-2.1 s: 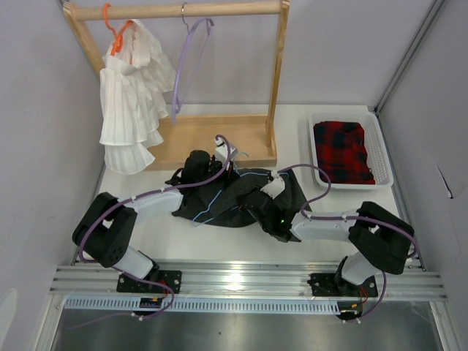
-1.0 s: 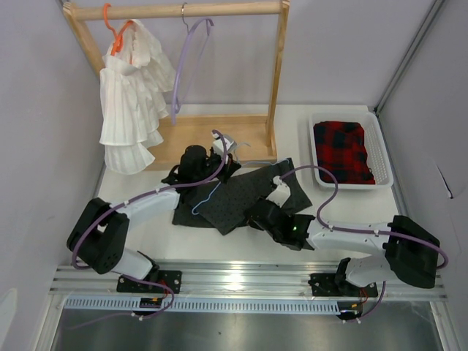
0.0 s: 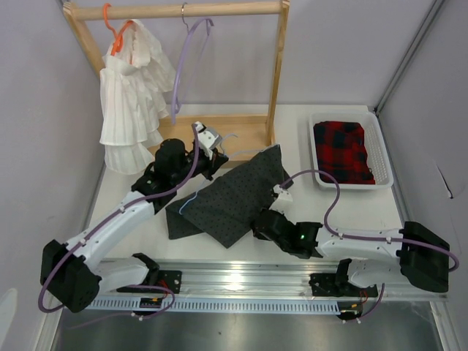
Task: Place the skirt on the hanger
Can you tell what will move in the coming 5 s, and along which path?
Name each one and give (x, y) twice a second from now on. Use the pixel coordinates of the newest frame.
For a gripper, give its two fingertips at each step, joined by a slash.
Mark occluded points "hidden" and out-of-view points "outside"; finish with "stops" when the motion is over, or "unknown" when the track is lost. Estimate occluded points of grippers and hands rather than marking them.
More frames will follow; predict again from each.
dark grey dotted skirt: (230, 199) (226, 191) (230, 191) (231, 191) (233, 190) (238, 186) (233, 180) (218, 168) (204, 181) (180, 204) (172, 198)
light blue wire hanger: (226, 168) (224, 162) (227, 158) (228, 157) (229, 154) (228, 147) (223, 140) (205, 129) (194, 141) (169, 167) (160, 160)
robot's left gripper: (227, 157)/(227, 157) (226, 149)/(226, 149) (228, 146)/(228, 146) (230, 144)/(230, 144) (231, 142)/(231, 142) (224, 132)/(224, 132) (222, 124)/(222, 124) (205, 112)/(205, 112) (196, 124)/(196, 124) (169, 149)/(169, 149) (159, 142)/(159, 142)
robot's right gripper: (253, 224)/(253, 224) (235, 211)/(253, 209) (292, 150)/(310, 154) (290, 160)/(304, 162) (294, 164)/(296, 164) (305, 163)/(306, 163) (296, 165)/(307, 168) (297, 151)/(312, 155) (290, 144)/(305, 148) stops

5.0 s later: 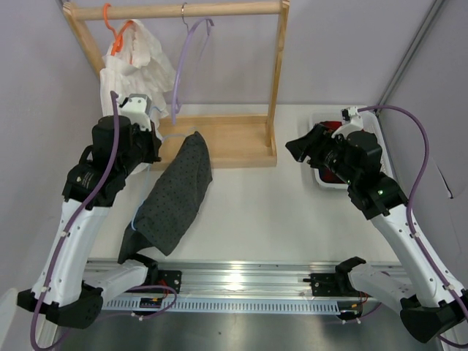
dark grey dotted skirt: (171, 197) (173, 170) (178, 142) (174, 126) (169, 112) (168, 102) (167, 96) (168, 91) (170, 96) (167, 97) (164, 96)
light blue wire hanger: (159, 159) (160, 131) (166, 103) (160, 88) (153, 74) (150, 65) (148, 58) (150, 52) (155, 56) (151, 57) (151, 56)
robot's left gripper: (159, 141)/(159, 141) (157, 105)/(157, 105) (161, 85)/(161, 85) (144, 62)/(144, 62) (143, 54)/(143, 54) (141, 45)/(141, 45) (141, 39)/(141, 39) (143, 27)/(143, 27) (152, 36)/(152, 36) (138, 35)/(152, 34) (132, 44)/(150, 44)

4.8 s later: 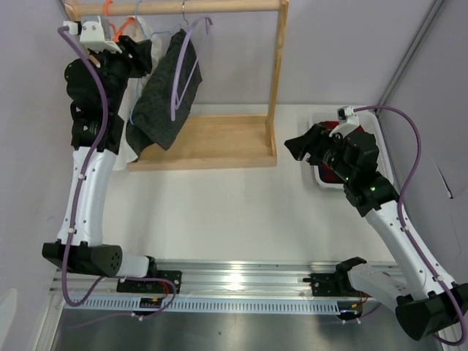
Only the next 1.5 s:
robot's left gripper: (132, 40)/(149, 40) (137, 52)/(156, 55) (186, 115)/(200, 123) (204, 163)/(216, 171)
robot's right gripper: (287, 141)/(302, 143) (288, 143)/(303, 145) (291, 149)/(308, 152) (295, 159)/(316, 164)

